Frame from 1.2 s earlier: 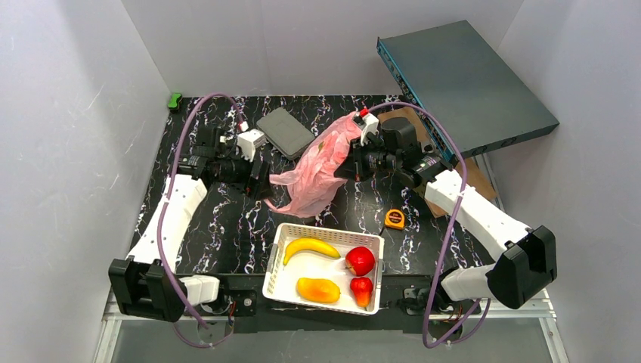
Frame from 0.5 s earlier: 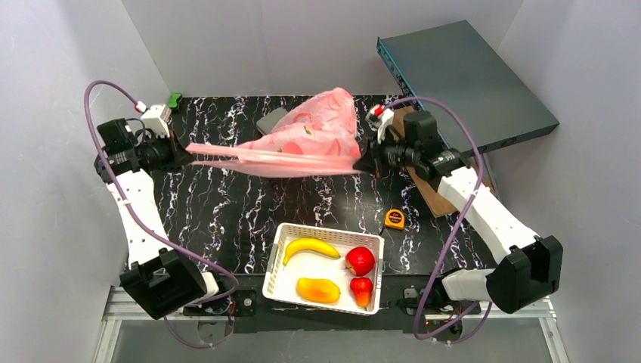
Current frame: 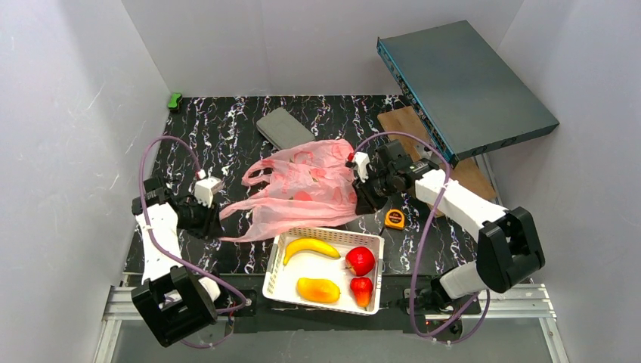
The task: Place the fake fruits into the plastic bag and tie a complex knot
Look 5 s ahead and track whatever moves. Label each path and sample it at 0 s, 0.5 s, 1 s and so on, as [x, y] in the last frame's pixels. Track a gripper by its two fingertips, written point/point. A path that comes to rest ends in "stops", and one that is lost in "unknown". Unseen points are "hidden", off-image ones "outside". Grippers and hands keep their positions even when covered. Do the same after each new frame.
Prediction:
pink plastic bag: [301, 190] [302, 189] [304, 188] [305, 188] [288, 187] [269, 186] [273, 188] [278, 190] [282, 182] [295, 153] [288, 144]
robot's left gripper: [218, 230]/[224, 233] [211, 181]/[226, 194] [212, 164]/[230, 170] [230, 173]/[248, 172] [246, 179]/[257, 178] [207, 176]/[208, 176] [227, 178]/[227, 179] [232, 180]/[233, 180] [212, 170]/[213, 170] [180, 121]/[202, 129] [262, 111]/[276, 144]
robot's right gripper: [355, 213]/[358, 209] [349, 171]/[364, 152] [346, 151]/[362, 140] [345, 154]/[358, 141] [348, 166]/[355, 157] [360, 152]/[360, 152] [325, 147]/[339, 138] [321, 156]/[331, 154] [335, 142]/[335, 142] [337, 107]/[337, 107] [302, 131]/[302, 131]

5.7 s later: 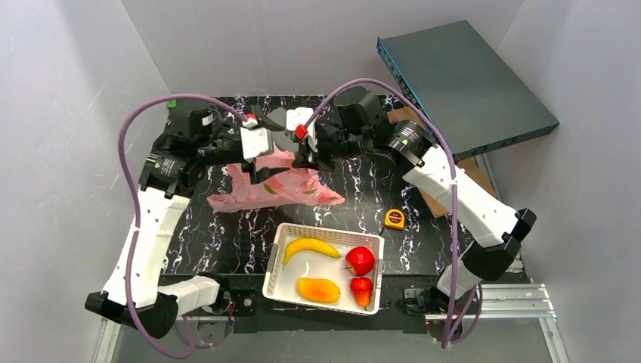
pink plastic bag: [274, 183] [262, 195] [272, 189] [270, 180] [279, 173] [277, 167] [273, 156] [265, 152] stops
robot's left gripper: [285, 130]/[290, 166] [282, 165]/[282, 165] [285, 155]/[285, 155] [273, 140]/[273, 141] [253, 119]/[269, 149] [257, 108]/[257, 108] [242, 103]/[243, 103] [212, 124]/[233, 113] [190, 167]/[212, 155] [205, 185]/[223, 172] [229, 189]/[234, 185]
robot's right gripper: [292, 164]/[292, 164] [313, 182]/[319, 146] [336, 196]/[343, 165] [340, 176]/[340, 176] [350, 156]/[350, 156] [344, 151]/[344, 151] [333, 122]/[333, 122] [335, 129]/[354, 112] [295, 164]/[314, 158] [279, 179]/[302, 176] [291, 179]/[294, 178]

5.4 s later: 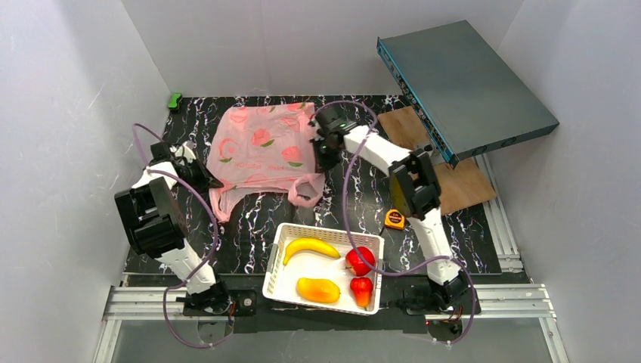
pink plastic bag: [265, 151] [273, 140] [276, 143] [279, 145] [289, 146] [306, 150] [317, 152] [316, 155] [314, 156] [314, 153] [316, 163]
robot's left gripper: [221, 185]/[222, 185] [232, 178]/[232, 177] [234, 175]/[234, 175] [232, 176]/[232, 175] [221, 127]/[244, 134] [267, 148]/[288, 167] [284, 139]/[308, 159] [310, 132]/[310, 133] [301, 118]/[302, 118] [300, 116]/[300, 116] [303, 128]/[303, 128]
robot's right gripper: [317, 173]/[317, 173] [320, 150]/[340, 143] [300, 181]/[316, 159] [337, 164]/[337, 164] [317, 136]/[317, 136] [312, 144]/[312, 144] [308, 144]/[308, 144] [351, 123]/[354, 120] [366, 137]/[389, 120] [330, 155]/[349, 124] [332, 125]/[352, 95]

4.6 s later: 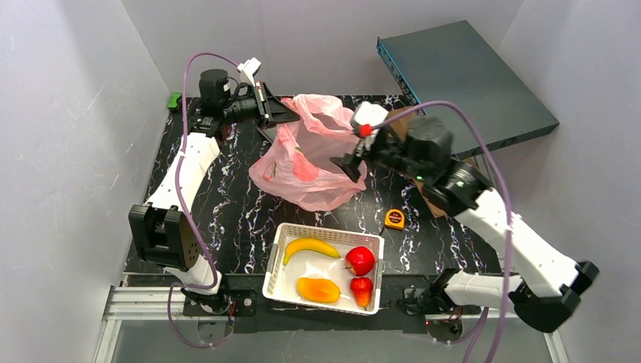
pink plastic bag: [311, 155] [315, 163] [310, 162] [305, 166] [315, 154] [309, 165] [309, 159] [312, 160] [317, 166] [322, 170] [322, 171]
robot's left gripper: [300, 116]/[300, 116] [303, 128]/[303, 128] [304, 127]/[304, 127] [270, 102]/[286, 102] [314, 115]/[323, 135] [250, 176]/[267, 191] [267, 133]/[281, 154] [304, 154]/[310, 185] [298, 193]/[298, 194] stops
robot's right gripper: [331, 156]/[350, 124] [331, 125]/[352, 95] [328, 136]/[328, 132] [348, 149]/[348, 149] [350, 134]/[350, 134] [352, 150]/[352, 150] [343, 155]/[343, 155] [343, 154]/[343, 154] [360, 153]/[361, 153] [350, 131]/[373, 117] [317, 164]/[327, 129]

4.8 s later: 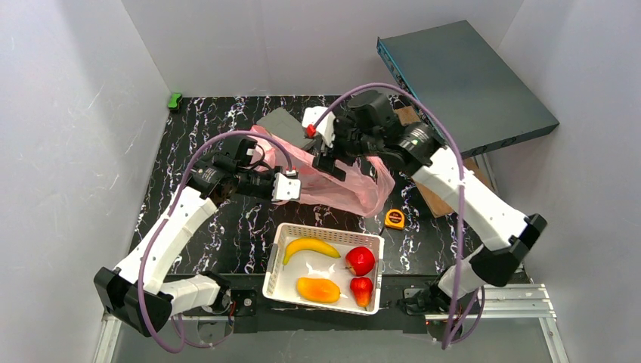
pink plastic bag: [322, 174] [321, 162] [315, 156] [312, 157] [307, 158] [306, 158] [308, 165] [311, 171] [313, 173] [312, 170] [308, 166]
orange mango: [319, 290] [319, 290] [319, 290] [319, 290] [319, 290] [319, 290] [317, 251] [316, 211] [307, 179] [301, 173] hidden
robot's left gripper: [293, 195]/[293, 195] [286, 197]/[286, 197] [281, 172]/[283, 198] [307, 185]/[304, 218] [318, 259]/[309, 279] [318, 274]/[311, 295] [313, 254]/[312, 268] [319, 192]/[322, 208] [290, 175]/[296, 187] [285, 172]/[289, 185] [287, 169]/[292, 182]
robot's right gripper: [318, 169]/[325, 136] [352, 149]/[352, 149] [339, 151]/[339, 151] [337, 158]/[337, 158] [336, 158]/[336, 158] [336, 159]/[336, 159] [338, 163]/[338, 163] [339, 168]/[339, 168] [334, 171]/[334, 171] [327, 171]/[327, 171] [335, 171]/[335, 171]

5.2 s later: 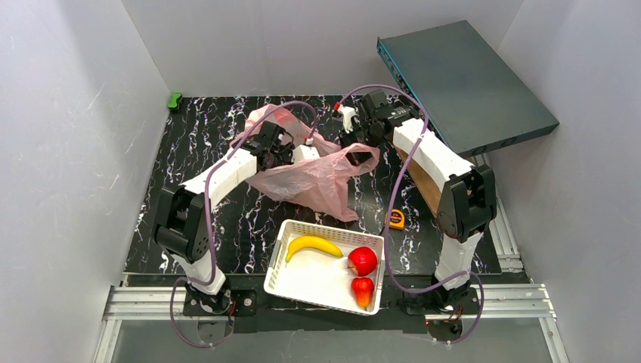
pink plastic bag: [306, 164] [308, 164] [305, 161] [301, 162] [301, 174] [308, 177] [312, 177] [314, 178] [309, 177] [303, 175] [308, 180]
yellow banana: [312, 246] [312, 246] [312, 246] [312, 246] [315, 256] [322, 230] hidden hidden hidden hidden [306, 190]
robot's left gripper: [286, 174]/[294, 196] [297, 125]/[311, 151] [302, 218]/[300, 245] [306, 235]/[302, 257] [304, 244]/[302, 259] [315, 229]/[314, 239] [306, 164]/[310, 172] [297, 183]/[298, 191] [300, 165]/[303, 189] [300, 125]/[304, 157] [348, 227]/[330, 251]

